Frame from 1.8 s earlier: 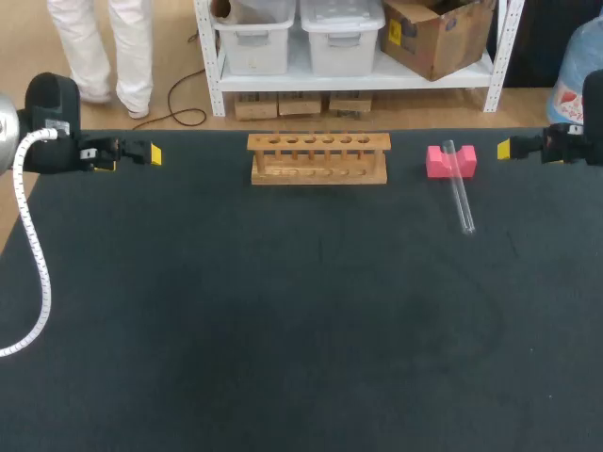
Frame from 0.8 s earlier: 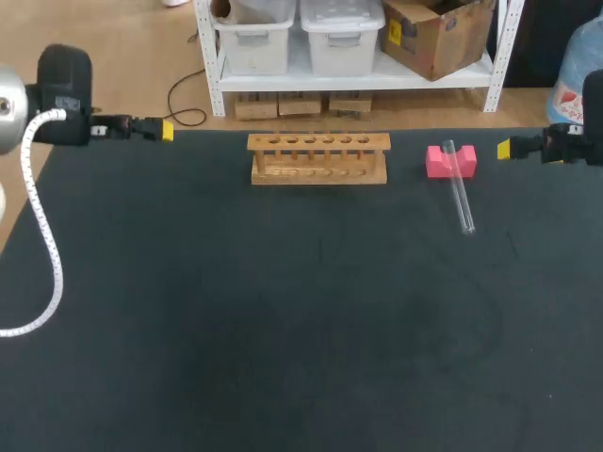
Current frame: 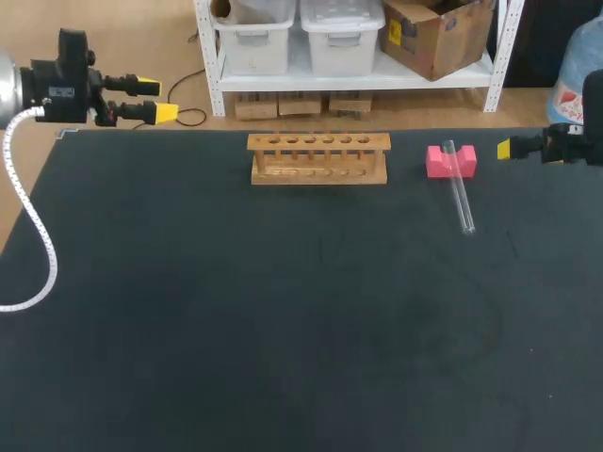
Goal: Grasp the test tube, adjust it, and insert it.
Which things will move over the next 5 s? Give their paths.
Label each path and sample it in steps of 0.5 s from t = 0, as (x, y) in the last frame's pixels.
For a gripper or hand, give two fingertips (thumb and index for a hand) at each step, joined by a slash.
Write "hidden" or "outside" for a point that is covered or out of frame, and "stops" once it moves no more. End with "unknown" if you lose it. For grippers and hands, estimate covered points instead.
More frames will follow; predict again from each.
robot's left gripper: (160, 89)/(174, 110) (183, 96)/(188, 119) (200, 102)/(203, 126) (206, 105)/(208, 129) stops
robot's right gripper: (501, 153)/(542, 156) (501, 153)/(542, 156) (501, 153)/(542, 156) (501, 153)/(542, 156) (501, 153)/(542, 156) (501, 153)/(542, 156) (507, 151)/(549, 153) (501, 147)/(546, 150) (483, 148)/(531, 150) (481, 145)/(532, 147) (479, 144)/(533, 146)

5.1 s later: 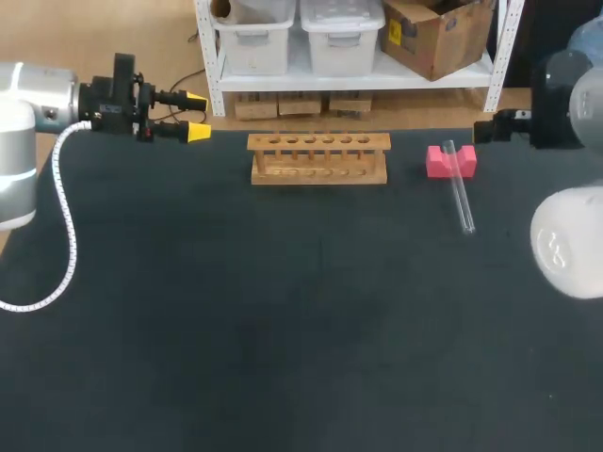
robot's right gripper: (477, 139)/(531, 139) (463, 147)/(518, 141) (460, 156)/(517, 150) (452, 169)/(509, 163) (442, 181)/(496, 174) (441, 193)/(492, 186) (443, 200)/(491, 194) (442, 200)/(489, 195) (452, 200)/(479, 197) (457, 200)/(468, 199) (457, 199)/(468, 198)

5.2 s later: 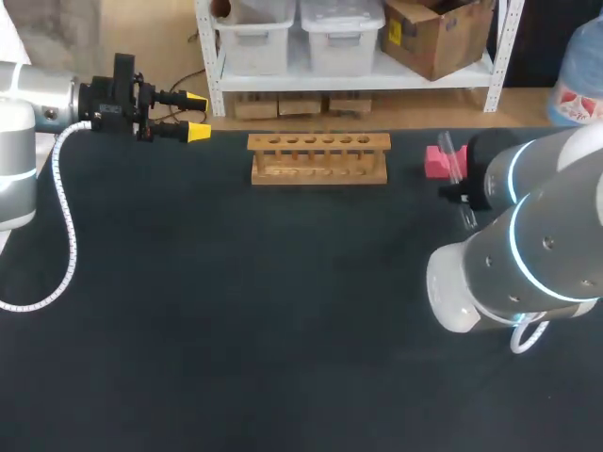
clear glass test tube: (457, 181) (446, 168) (418, 143) (406, 130) (390, 135) (374, 139) (364, 146) (357, 152) stops
robot's right gripper: (455, 194)/(466, 193) (442, 182)/(454, 182) (415, 159)/(428, 159) (401, 150)/(414, 149) (388, 150)/(402, 149) (371, 154)/(383, 153) (358, 162)/(370, 161) (354, 165)/(366, 164) (352, 169)/(363, 169) (351, 172)/(362, 171) (351, 176)/(361, 175)

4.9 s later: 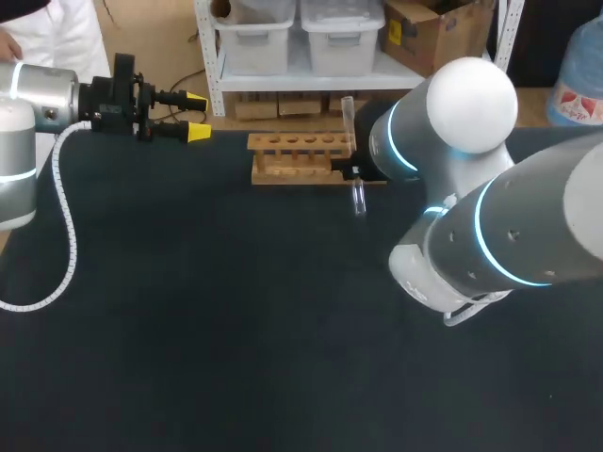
clear glass test tube: (353, 156) (355, 150) (361, 137) (366, 132) (367, 131) (367, 130) (367, 131) (366, 135) (365, 135) (362, 137) (354, 139)
human hand: (21, 54)/(15, 62) (7, 53)/(3, 60) outside (12, 50)/(8, 59) (78, 44)/(77, 58) (212, 31)/(226, 47) (355, 172)/(367, 129) (348, 158)/(367, 127) (337, 154)/(360, 137) outside outside
robot's right gripper: (350, 175)/(361, 174) (352, 167)/(363, 166) (358, 154)/(369, 153) (362, 148)/(374, 147) (363, 150)/(375, 149) (362, 151)/(374, 150) (362, 151)/(374, 150) (362, 151)/(374, 150) (362, 151)/(374, 150) (359, 153)/(372, 152) (351, 154)/(363, 153)

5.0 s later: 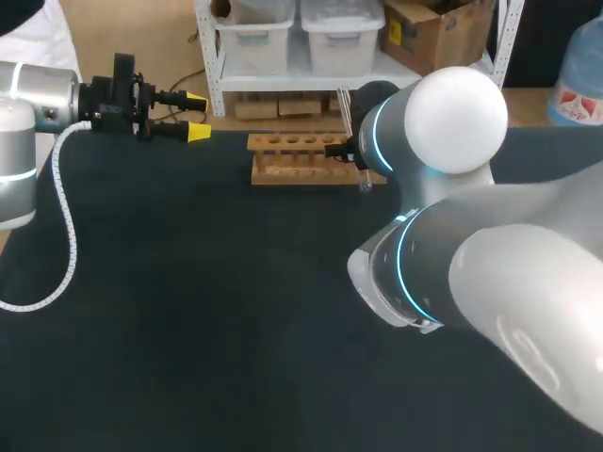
clear glass test tube: (354, 139) (351, 142) (349, 146) (349, 148) (349, 146) (347, 135) (347, 126) (347, 118) (347, 116) (341, 108) (340, 98)
robot's right gripper: (351, 154)/(363, 153) (348, 156)/(359, 155) (347, 162)/(358, 161) (347, 166)/(358, 165) (346, 166)/(357, 165) (342, 153)/(353, 152) (344, 140)/(356, 139) (340, 138)/(352, 137) (343, 138)/(354, 137) (337, 126)/(349, 125) (332, 118)/(344, 119)

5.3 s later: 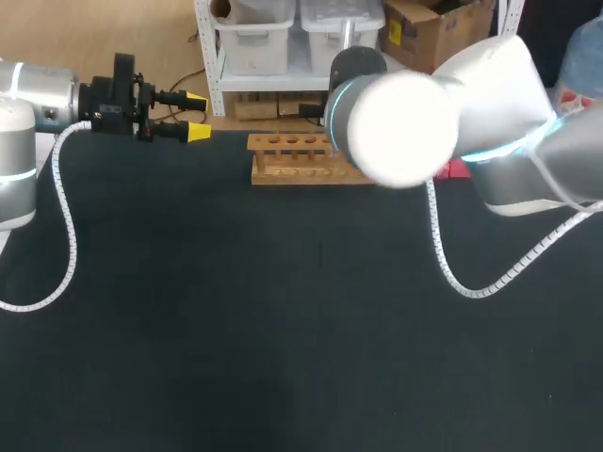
clear glass test tube: (340, 93) (347, 86) (353, 90) (356, 87) (355, 87) (354, 91) (353, 99) (352, 109) (350, 114) (347, 119) (346, 121)
robot's right gripper: (333, 111)/(346, 112) (339, 101)/(351, 102) (345, 98)/(358, 99) (348, 95)/(361, 95) (348, 94)/(360, 95) (348, 100)/(359, 100) (345, 108)/(356, 109) (343, 119)/(354, 120) (339, 129)/(352, 130) (333, 128)/(355, 130) (321, 125)/(365, 130)

